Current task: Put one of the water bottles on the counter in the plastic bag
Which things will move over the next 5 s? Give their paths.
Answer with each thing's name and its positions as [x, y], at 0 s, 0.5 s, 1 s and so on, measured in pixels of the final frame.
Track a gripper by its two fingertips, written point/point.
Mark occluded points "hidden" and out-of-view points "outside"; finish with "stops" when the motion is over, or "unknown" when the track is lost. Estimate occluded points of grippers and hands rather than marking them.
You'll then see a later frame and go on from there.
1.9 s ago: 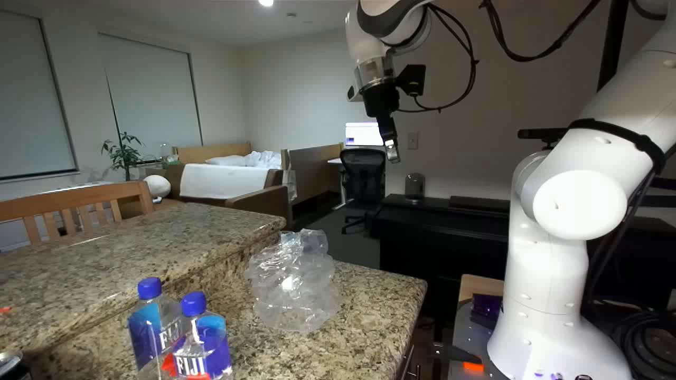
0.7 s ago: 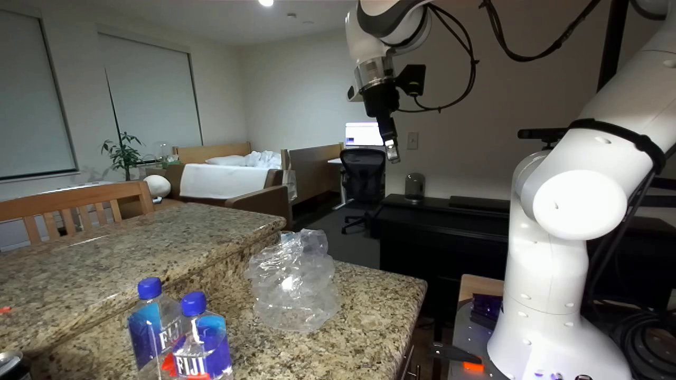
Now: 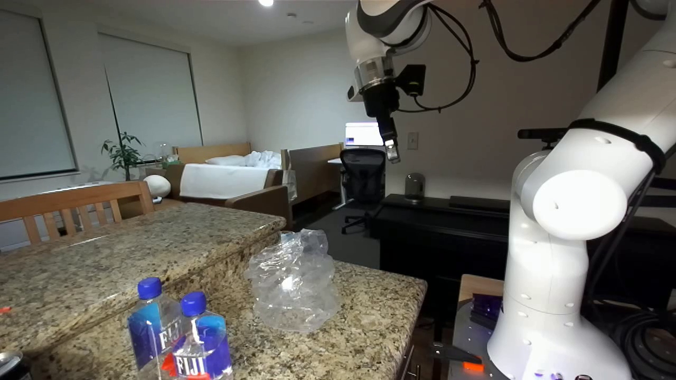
gripper: [397, 163]/[394, 161] [396, 163]/[393, 161] [359, 156]/[355, 159] [304, 163]/[300, 170] [274, 176]/[269, 183] [274, 176]/[269, 183] [245, 187]/[240, 197] [183, 224]/[181, 239] [136, 265]/[135, 284] [129, 285]/[133, 307] [131, 286]/[138, 305]

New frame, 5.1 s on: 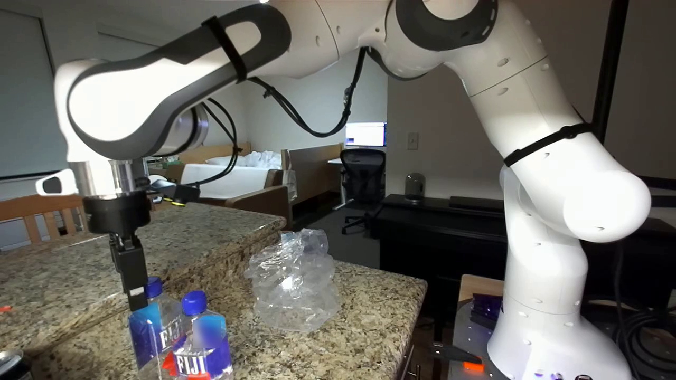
Fiji water bottle: [157, 335] [160, 333] [163, 331] [163, 331] [163, 331] [163, 332] [162, 335] [167, 313] [181, 266] [188, 236] [197, 223]
gripper: [133, 290]/[139, 307] [141, 294]/[146, 306] [136, 285]/[144, 303] [136, 277]/[143, 295] [146, 277]/[152, 294] [155, 282]/[160, 296] [157, 290]/[160, 297] [157, 278]/[159, 284] [175, 222]/[177, 225] [184, 191]/[186, 193] [190, 189]/[192, 192]

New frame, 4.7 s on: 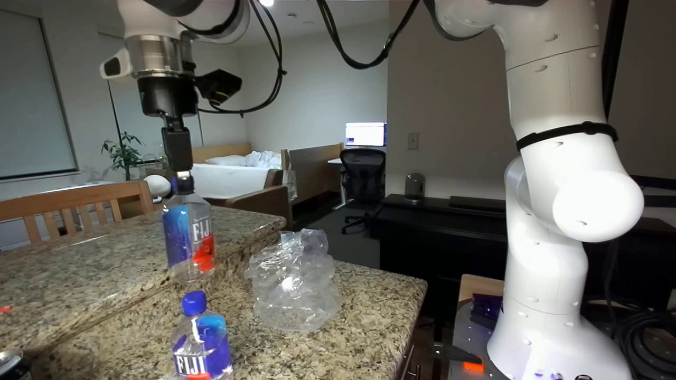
Fiji water bottle: [189, 231] [201, 218] [228, 207] [252, 201] [278, 204] [297, 214] [305, 227] [297, 241] [296, 258] [282, 272] [283, 270]
gripper: [184, 192]/[186, 194] [197, 184]/[198, 186] [225, 171]/[225, 173] [249, 167]/[249, 168] [276, 171]/[277, 172] [295, 186]/[297, 188] [303, 196]/[305, 198] [292, 209]/[293, 214] [298, 223]/[298, 228] [279, 240]/[278, 248] [280, 243]/[278, 251]

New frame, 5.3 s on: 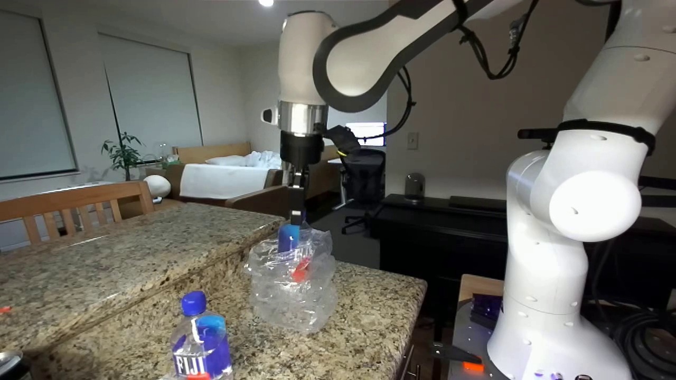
Fiji water bottle: [295, 251] [298, 258] [299, 258] [301, 263] [304, 271] [304, 276] [304, 280] stops
gripper: [298, 217]/[296, 224] [301, 222]/[299, 229] [302, 220]/[300, 226] [304, 227]/[302, 233] [304, 236]/[302, 243] [303, 239]/[301, 246] [305, 246]/[303, 253] [306, 242]/[302, 257] [306, 237]/[301, 255] [300, 233]/[295, 251] [294, 220]/[288, 238]

